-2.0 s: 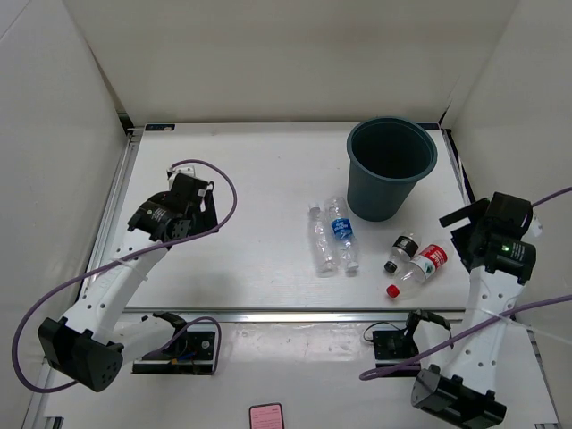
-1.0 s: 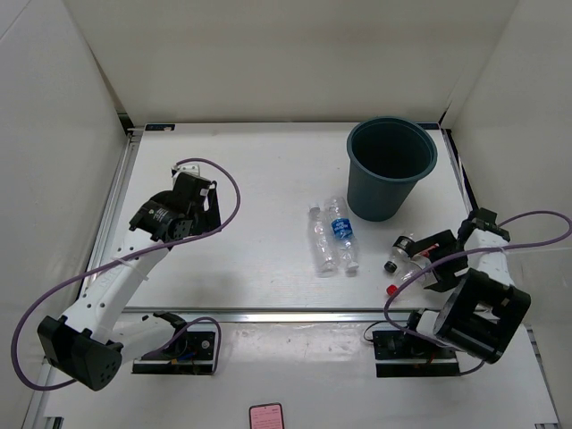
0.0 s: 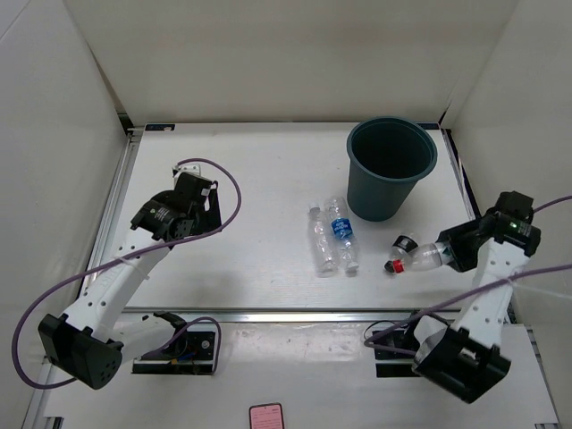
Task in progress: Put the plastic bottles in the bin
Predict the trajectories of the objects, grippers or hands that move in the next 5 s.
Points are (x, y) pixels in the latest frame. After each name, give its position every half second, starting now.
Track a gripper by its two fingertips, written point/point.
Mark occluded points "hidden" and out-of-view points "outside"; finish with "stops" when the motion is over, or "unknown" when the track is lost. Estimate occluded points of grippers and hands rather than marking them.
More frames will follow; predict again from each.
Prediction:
red-label plastic bottle: (433, 256) (471, 125) (406, 143) (387, 163) (389, 167) (390, 169) stops
small black-label plastic bottle: (402, 251) (402, 251) (402, 251) (402, 251) (403, 251) (411, 241) (419, 184) (374, 167) hidden hidden hidden
robot's left gripper: (177, 226)/(212, 222) (178, 226)/(213, 223) (180, 228)/(214, 225) (184, 224)/(218, 221) (194, 226)/(228, 224) (197, 227)/(230, 226) (216, 217)/(247, 218) (257, 190)/(285, 189) (292, 211)/(316, 206) (303, 212)/(326, 206) (308, 221)/(330, 215)
robot's right gripper: (438, 242)/(447, 261) (479, 104)/(489, 123) (412, 98)/(440, 118) (422, 204)/(442, 232) (392, 245)/(412, 270) (401, 247)/(412, 260) (438, 115)/(450, 132) (394, 114)/(419, 137) (420, 105)/(450, 126) (431, 126)/(461, 148) (430, 136)/(460, 159)

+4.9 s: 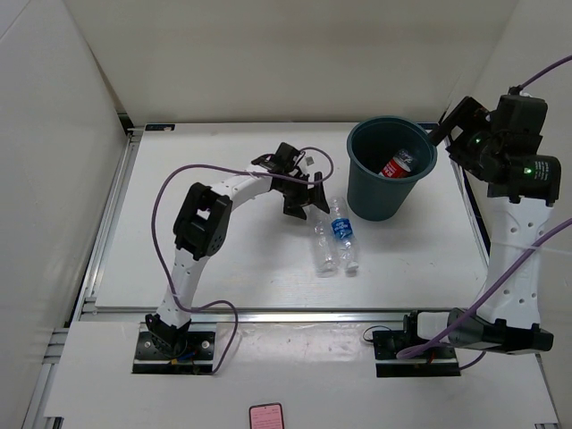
clear unlabelled plastic bottle: (322, 240) (315, 231) (298, 150) (358, 124) (374, 142) (378, 150) stops
blue-label plastic bottle: (343, 234) (343, 234) (343, 234) (343, 234) (343, 234) (343, 234) (343, 234) (344, 235) (344, 236) (313, 200) (298, 132)
robot's left gripper: (307, 217)/(329, 211) (310, 222)/(327, 217) (280, 140)/(298, 134) (337, 90)/(355, 92) (343, 106)/(367, 111) (288, 140)/(312, 147) (294, 200)/(316, 192) (317, 206)/(337, 196) (328, 217)/(349, 208) (324, 223)/(335, 218) (275, 111)/(289, 106)
robot's right gripper: (430, 135)/(460, 157) (429, 139)/(459, 161) (434, 140)/(464, 163) (436, 137)/(467, 160) (439, 133)/(470, 157) (437, 139)/(467, 163) (433, 144)/(463, 167) (433, 149)/(463, 172) (434, 159)/(465, 181) (434, 166)/(466, 188) (435, 170)/(467, 192)

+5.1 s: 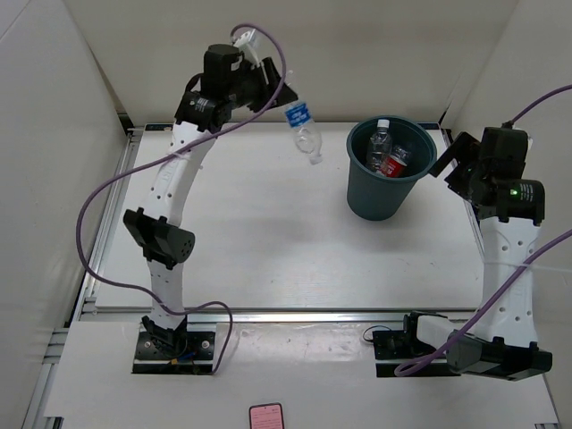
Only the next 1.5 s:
blue-label plastic bottle: (300, 120) (342, 130) (364, 136) (364, 136)
robot's left gripper: (282, 100)/(297, 96) (347, 108)/(364, 110) (281, 90)/(313, 94) (153, 184)/(188, 170)
robot's right gripper: (436, 169)/(467, 191) (436, 152)/(468, 174) (436, 151)/(468, 174) (426, 140)/(456, 161)

